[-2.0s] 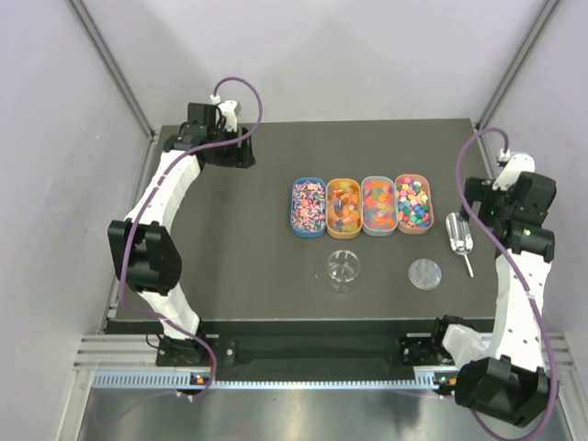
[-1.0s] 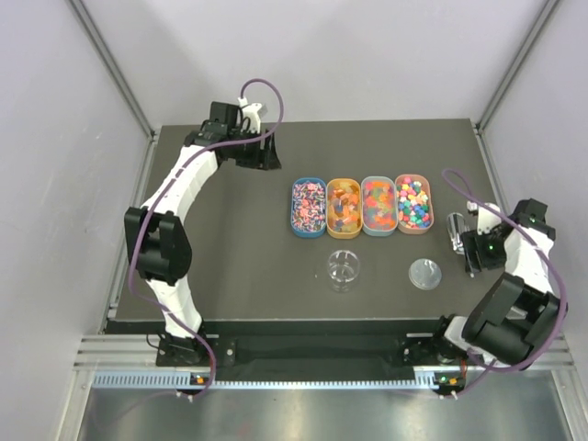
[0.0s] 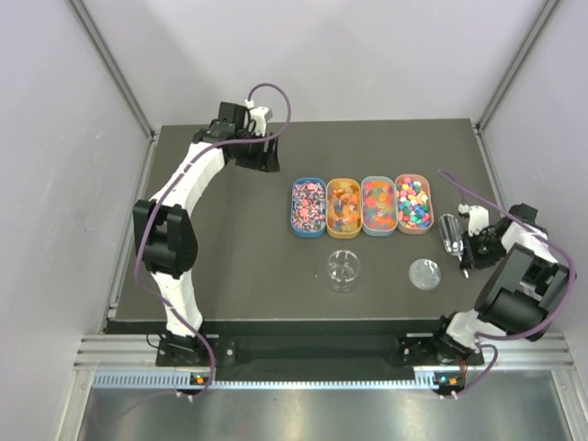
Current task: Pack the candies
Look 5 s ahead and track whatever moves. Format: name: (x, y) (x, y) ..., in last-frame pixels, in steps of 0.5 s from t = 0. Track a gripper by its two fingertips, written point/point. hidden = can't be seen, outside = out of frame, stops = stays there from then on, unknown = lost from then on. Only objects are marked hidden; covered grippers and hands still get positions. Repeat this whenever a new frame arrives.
metal scoop: (453, 241) (469, 191) (417, 170) (382, 179) (377, 181) (373, 172) (367, 174) (349, 168) (352, 174) (357, 179) (360, 180)
robot's left gripper: (260, 166)/(279, 170) (288, 147)/(307, 153) (349, 147)/(357, 149) (351, 152)/(363, 159) (358, 160)/(359, 160) (353, 160)/(353, 160) (343, 161)/(343, 161) (325, 158)/(325, 158) (330, 164)/(330, 164) (333, 167)/(333, 167) (336, 170)/(336, 170)
robot's right gripper: (463, 267)/(464, 266) (492, 229)/(493, 229) (421, 202)/(421, 202) (399, 194)/(399, 193) (397, 198)/(397, 197) (408, 180)/(409, 179) (403, 176)/(423, 154) (394, 177)/(414, 150) (383, 190)/(395, 171) (377, 188)/(385, 173) (374, 185)/(380, 173)

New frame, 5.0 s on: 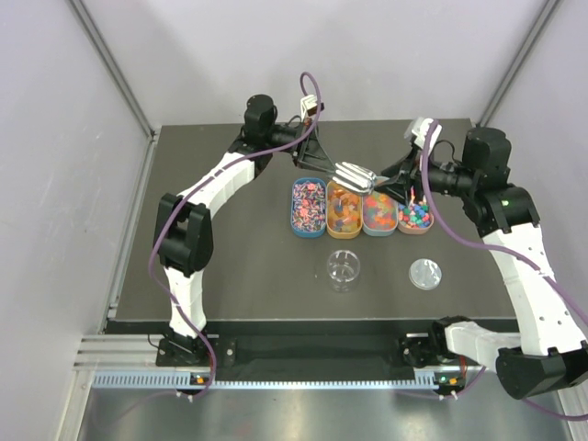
metal scoop: (360, 180) (360, 180) (361, 179) (365, 184) (419, 201) (430, 217) (425, 220) (423, 220) (419, 216) (413, 215) (412, 217)
robot's left gripper: (336, 170)/(336, 170) (336, 170)/(336, 170) (337, 169)/(337, 169) (336, 176)/(335, 169) (306, 152)/(310, 143) (292, 160)/(308, 157) (280, 167)/(300, 166) (280, 167)/(300, 167) (279, 166)/(300, 166) (279, 164)/(300, 165) (279, 169)/(300, 170)
robot's right gripper: (374, 185)/(380, 173) (372, 192)/(378, 182) (376, 189)/(378, 186) (382, 191)/(383, 188) (436, 209)/(438, 208) (440, 223)/(442, 223) (432, 221)/(434, 221) (429, 229)/(432, 228) (427, 228)/(429, 228) (416, 232)/(418, 231) (413, 242)/(416, 242)

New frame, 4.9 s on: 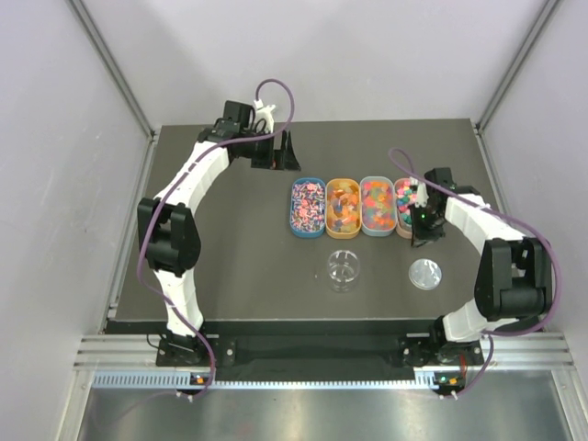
metal scoop: (413, 219) (411, 211) (415, 211) (416, 202) (417, 196) (396, 245) (381, 254) (371, 255) (370, 252) (384, 230) (393, 206)
blue star candy: hidden (393, 179) (388, 167) (389, 165) (389, 165) (389, 165) (389, 165) (389, 165) (389, 165) (389, 165) hidden
robot's left gripper: (279, 168)/(300, 169) (282, 169)/(303, 171) (283, 169)/(304, 171) (284, 170)/(305, 173) (278, 165)/(299, 174) (277, 166)/(298, 175) (269, 167)/(291, 176) (265, 169)/(287, 178) (264, 167)/(286, 175) (266, 166)/(288, 173) (299, 149)/(318, 157)
robot's right gripper: (413, 245)/(415, 245) (413, 224)/(415, 224) (423, 243)/(425, 243) (424, 232)/(426, 231) (426, 224)/(428, 223) (428, 251)/(429, 249) (410, 257)/(409, 254) (403, 239)/(402, 237) (405, 238)/(404, 235) (415, 237)/(415, 235) (416, 220)/(418, 218)

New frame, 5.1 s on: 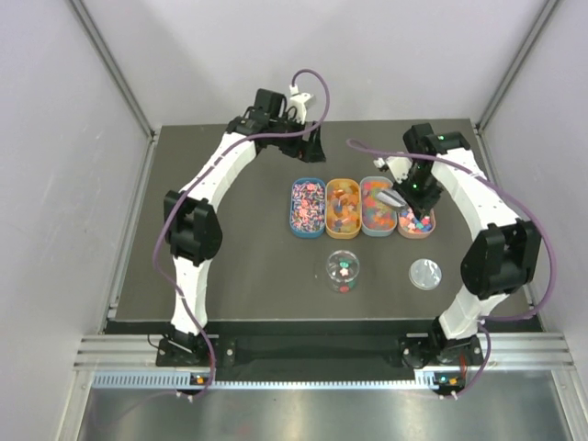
metal scoop: (395, 199) (391, 205) (386, 211) (381, 217) (379, 217) (379, 211) (381, 212) (382, 214) (383, 212) (387, 202) (390, 194)
robot's left gripper: (306, 152)/(325, 159) (306, 157)/(325, 164) (306, 154)/(326, 161) (304, 159)/(324, 165) (304, 156)/(323, 162) (305, 162)/(325, 168) (308, 163)/(328, 170) (303, 164)/(324, 173) (304, 165)/(325, 174) (301, 162)/(322, 173) (292, 151)/(314, 165)
robot's right gripper: (420, 218)/(422, 216) (429, 218)/(430, 216) (425, 218)/(426, 216) (414, 230)/(415, 228) (410, 238)/(412, 236) (407, 230)/(408, 229) (411, 234)/(412, 233) (412, 240)/(413, 239) (409, 242)/(411, 241) (406, 240)/(408, 239) (411, 213)/(412, 212)

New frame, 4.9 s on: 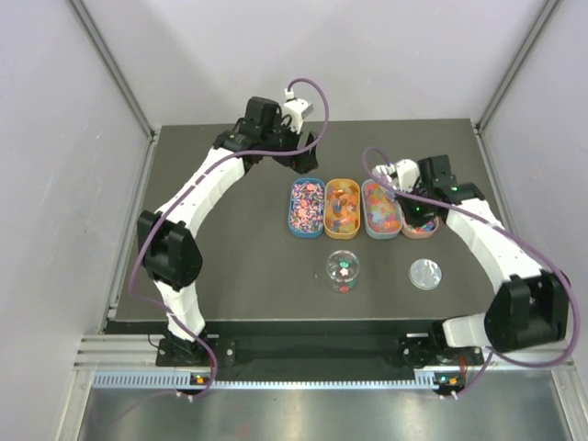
metal scoop: (390, 184) (390, 236) (373, 245) (369, 250) (365, 252) (360, 239) (338, 209) (334, 191) (339, 177) (343, 162) (368, 192)
robot's left gripper: (295, 152)/(317, 165) (280, 155)/(303, 171) (256, 161)/(281, 174) (250, 159)/(276, 170) (248, 159)/(274, 168) (257, 156)/(281, 164) (298, 170)/(312, 172) (305, 176)/(317, 177) (308, 179)/(322, 179) (314, 181)/(329, 182) (281, 167)/(301, 170)
robot's right gripper: (408, 221)/(410, 219) (428, 251)/(428, 248) (416, 242)/(415, 239) (414, 239)/(413, 236) (411, 233)/(410, 231) (411, 228)/(410, 226) (380, 208)/(380, 206) (371, 194)/(371, 192) (369, 187)/(370, 184) (368, 168)/(369, 165) (381, 205)/(382, 202)

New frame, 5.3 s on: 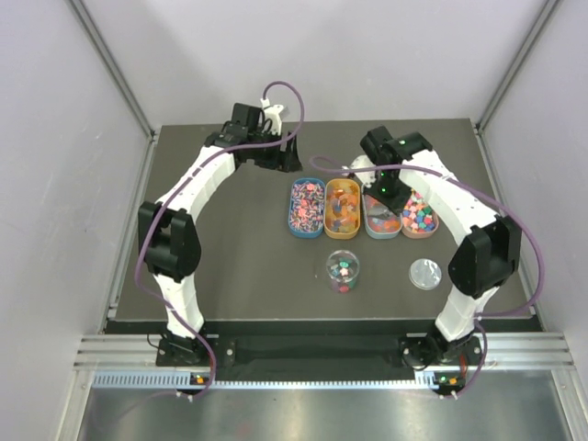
metal scoop: (381, 209) (402, 214) (393, 215) (380, 212) (376, 214) (373, 215) (371, 217) (370, 215) (370, 211) (370, 206) (370, 201)
pale grey tray of gummies: (381, 209) (381, 209) (381, 209) (379, 209) (376, 209) (374, 209) (372, 212) (370, 211) (371, 208) (371, 205) (371, 202)
robot's left gripper: (280, 165)/(301, 169) (280, 167)/(300, 171) (283, 172)/(303, 174) (284, 172)/(304, 174) (284, 178)/(304, 179) (292, 181)/(311, 182) (294, 187)/(314, 191) (279, 198)/(299, 204) (275, 200)/(295, 207) (276, 203)/(295, 209) (283, 211)/(289, 212)
robot's right gripper: (399, 213)/(400, 211) (416, 222)/(418, 220) (410, 228)/(412, 227) (398, 230)/(400, 229) (394, 238)/(396, 237) (389, 241)/(391, 240) (382, 261)/(384, 261) (377, 241)/(379, 241) (375, 238)/(377, 238) (376, 242)/(378, 242) (377, 232)/(379, 232)

